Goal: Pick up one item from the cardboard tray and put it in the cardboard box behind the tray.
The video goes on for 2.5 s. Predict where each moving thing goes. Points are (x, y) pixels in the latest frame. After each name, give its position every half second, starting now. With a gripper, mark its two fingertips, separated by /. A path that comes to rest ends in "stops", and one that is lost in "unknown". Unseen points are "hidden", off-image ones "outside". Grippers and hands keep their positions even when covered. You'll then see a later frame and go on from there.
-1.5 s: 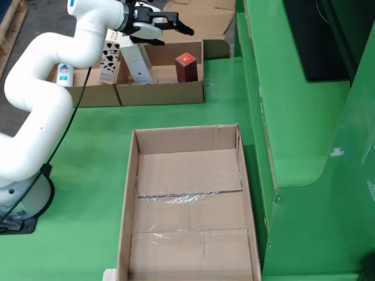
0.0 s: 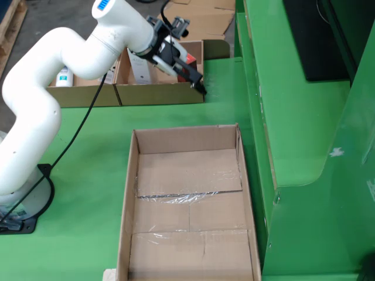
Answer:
robot's right gripper: (175, 77)/(206, 94) (156, 76)/(187, 102) (153, 61)/(185, 90) (143, 71)/(173, 102) (137, 99)/(165, 131) (132, 113)/(158, 145)

